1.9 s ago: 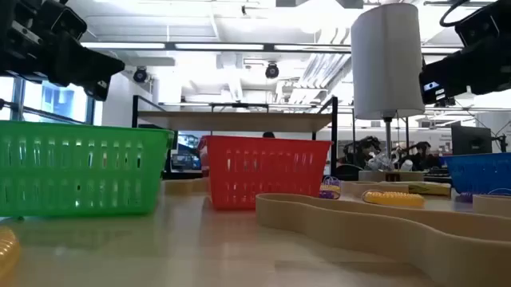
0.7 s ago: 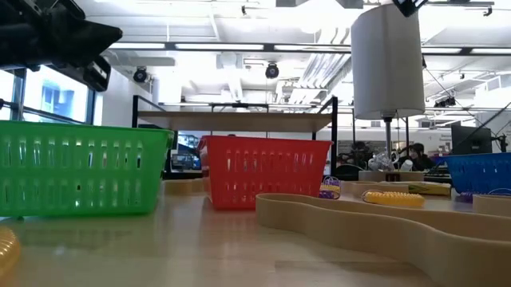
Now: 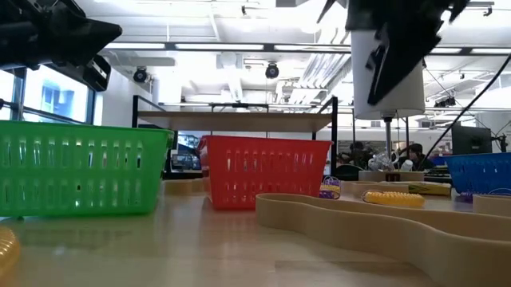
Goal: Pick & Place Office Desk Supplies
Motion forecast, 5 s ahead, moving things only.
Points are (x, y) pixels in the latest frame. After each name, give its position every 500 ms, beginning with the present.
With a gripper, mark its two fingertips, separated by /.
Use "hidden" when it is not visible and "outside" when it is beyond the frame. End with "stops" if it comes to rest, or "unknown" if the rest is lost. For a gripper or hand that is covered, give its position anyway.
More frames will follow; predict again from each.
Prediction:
wide tan rubber band: (374, 190) (374, 190) (374, 190) (375, 188) (377, 173) (385, 130) hidden hidden hidden hidden (489, 82)
robot's left gripper: (118, 38)/(118, 38) (118, 38)/(117, 38) (117, 39)/(117, 39) (117, 39)/(117, 39) (117, 39)/(117, 39) (118, 45)/(118, 45) (119, 50)/(119, 50) stops
robot's right gripper: (378, 102)/(371, 110) (396, 174)/(384, 172) (403, 201)/(391, 196) (386, 197)/(384, 195) (394, 173)/(394, 173) (388, 70)/(388, 70) outside outside outside outside (498, 69)/(498, 69)

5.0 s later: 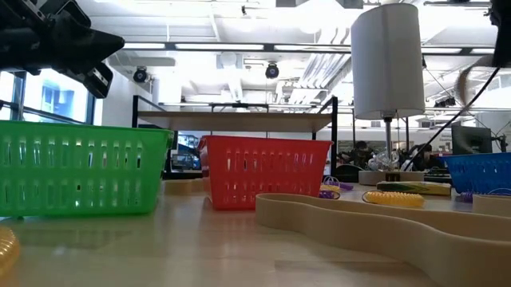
wide tan rubber band: (489, 82) (504, 130) (501, 152) hidden hidden hidden hidden hidden hidden hidden hidden
robot's left gripper: (119, 51)/(119, 51) (120, 51)/(119, 51) (120, 51)/(119, 51) (120, 51)/(119, 51) (119, 51)/(119, 51) (119, 52)/(119, 52) (119, 52)/(119, 52) (119, 59)/(118, 59) (121, 60)/(120, 60) (120, 64)/(119, 64) (127, 64)/(125, 63)
robot's right gripper: (498, 69)/(498, 69) outside outside outside outside outside outside outside outside outside outside

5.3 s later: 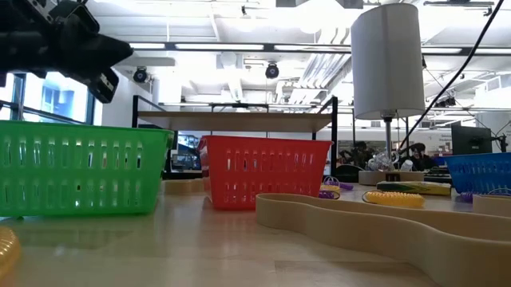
orange spiral hair tie: hidden hidden hidden hidden hidden hidden hidden (278, 2) (258, 4) stops
robot's left gripper: (128, 57)/(126, 53) (147, 23)/(128, 1) (184, 6)/outside (232, 8)/outside (243, 9)/outside (246, 8)/outside (262, 10)/outside (262, 7)/outside (262, 7)/outside (262, 9)/outside outside

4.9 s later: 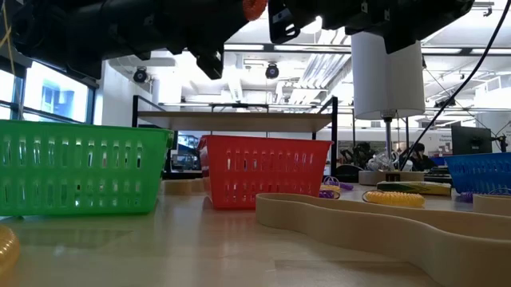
orange spiral hair tie: (255, 4) (253, 14) (240, 10) (190, 7) (126, 59) (110, 131) (102, 179) (102, 194) stops
robot's left gripper: outside outside outside (211, 4)/(211, 3) (140, 79)/(140, 78) (111, 151)/(110, 151) (120, 161)/(117, 155) (124, 132)/(120, 121) (73, 119)/(70, 113) (35, 136)/(23, 135) (53, 159)/(40, 159)
robot's right gripper: outside outside outside/(250, 6) outside/(251, 8) outside/(249, 11) outside/(247, 19) (265, 1)/(248, 22) stops

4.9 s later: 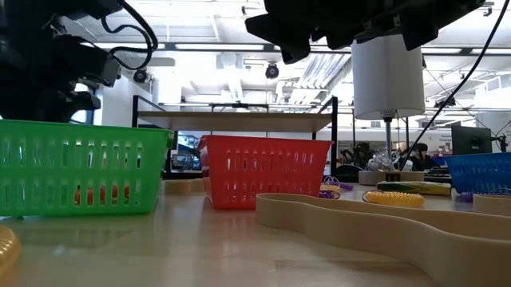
purple spiral hair tie: hidden hidden hidden hidden hidden (72, 105) (115, 61) (110, 107) (106, 140) (104, 148) (111, 158)
robot's left gripper: (51, 155)/(37, 154) (59, 167)/(47, 167) (49, 192)/(36, 195) (39, 198)/(36, 199) (40, 155)/(39, 155) (81, 78)/(80, 78) (119, 41)/(119, 40) (108, 102)/(108, 101) (107, 120)/(104, 119) (108, 132)/(104, 131) (115, 153)/(112, 153)

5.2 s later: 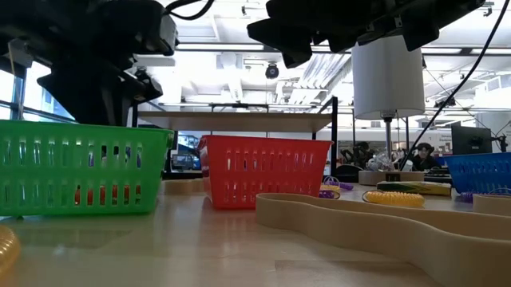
robot's left gripper: (119, 151)/(114, 150) (131, 141)/(114, 137) (124, 77)/(110, 67) (118, 79)/(99, 68) (111, 89)/(82, 84) (100, 110)/(80, 105) (84, 126)/(89, 124) (83, 141)/(86, 145) (84, 162)/(82, 171) (84, 175)/(80, 183) (79, 182)/(75, 188)
robot's right gripper: (268, 7)/(250, 28) (268, 7)/(250, 28) (268, 7)/(250, 28) (269, 9)/(251, 29) (269, 9)/(251, 30) (268, 10)/(251, 30) (268, 11)/(251, 31) (268, 11)/(251, 31) (270, 16)/(252, 36) (271, 18)/(253, 38) (272, 20)/(253, 39)

